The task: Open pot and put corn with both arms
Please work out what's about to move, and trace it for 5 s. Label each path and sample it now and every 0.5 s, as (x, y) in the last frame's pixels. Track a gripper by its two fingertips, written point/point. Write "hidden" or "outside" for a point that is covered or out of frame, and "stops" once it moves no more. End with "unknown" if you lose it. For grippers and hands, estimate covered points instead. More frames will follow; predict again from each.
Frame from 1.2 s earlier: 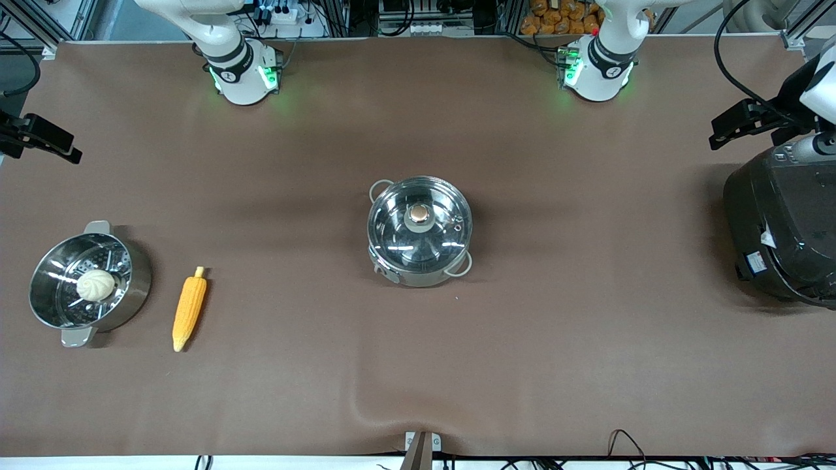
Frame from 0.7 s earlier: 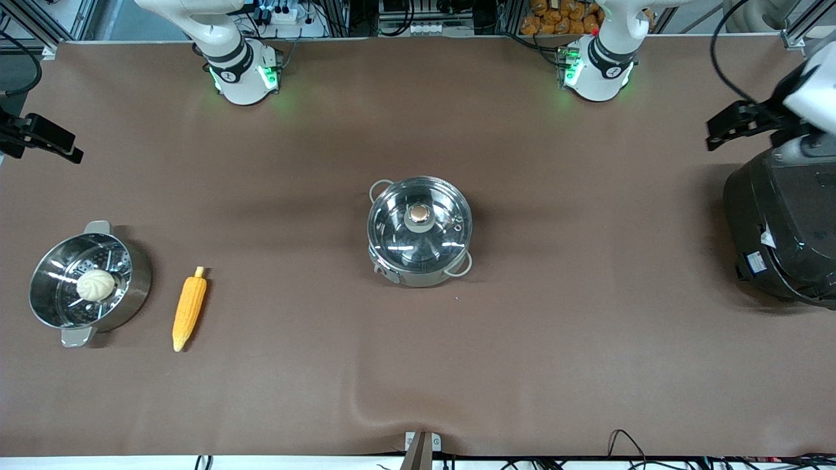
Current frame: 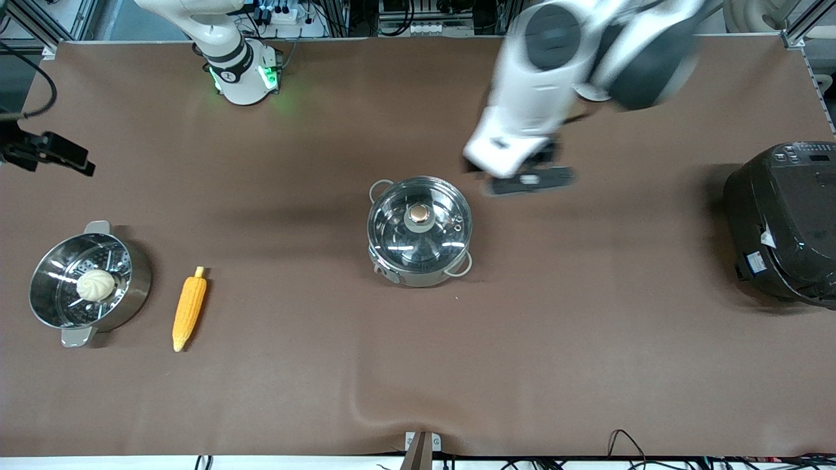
glass pot lid: (419, 223) (419, 223) (419, 223) (419, 223) (419, 223) (467, 216) (577, 234) (650, 255) (625, 264) (618, 262) (614, 260)
yellow corn cob: (189, 308) (189, 308) (189, 308) (189, 308) (189, 308) (187, 309) (190, 316) (226, 316) (323, 289) (391, 247) (402, 231)
robot's left gripper: (478, 176)/(525, 169) (416, 217)/(455, 204) (403, 223)/(440, 211) (408, 225)/(438, 215) (410, 225)/(429, 218) (442, 211)/(463, 203) (621, 230)/(647, 226) (653, 262)/(674, 258) (623, 263)/(641, 261) (617, 263)/(634, 261) (614, 263)/(632, 261)
robot's right gripper: (39, 167)/(91, 172) (76, 203)/(123, 207) (115, 247)/(155, 252) (150, 282)/(186, 286) (164, 295)/(198, 298) (175, 299)/(199, 299) (179, 305)/(196, 304) (204, 309)/(220, 303) (309, 285)/(321, 273) (375, 254)/(381, 241) (381, 235)/(386, 223)

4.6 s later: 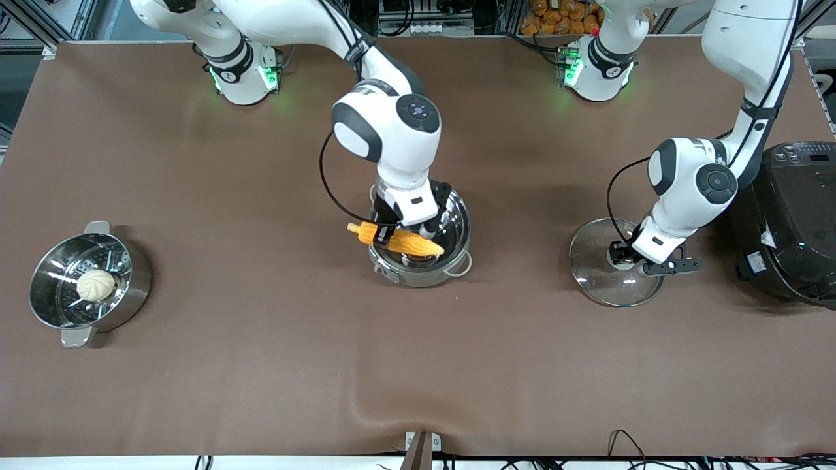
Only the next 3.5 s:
yellow corn cob: (398, 240) (403, 228) (411, 227) (416, 228) stops
robot's left gripper: (616, 263)/(633, 261) (614, 262)/(631, 260) (614, 264)/(649, 261) (666, 239)/(712, 235) (709, 187)/(764, 181) (707, 181)/(763, 176) (721, 165)/(779, 159) (721, 158)/(779, 152)
robot's right gripper: (380, 247)/(385, 235) (385, 232)/(391, 220) (394, 231)/(400, 221) (399, 235)/(412, 218) (379, 230)/(408, 208) (265, 267)/(308, 251) (162, 265)/(209, 255) (61, 195)/(114, 193)

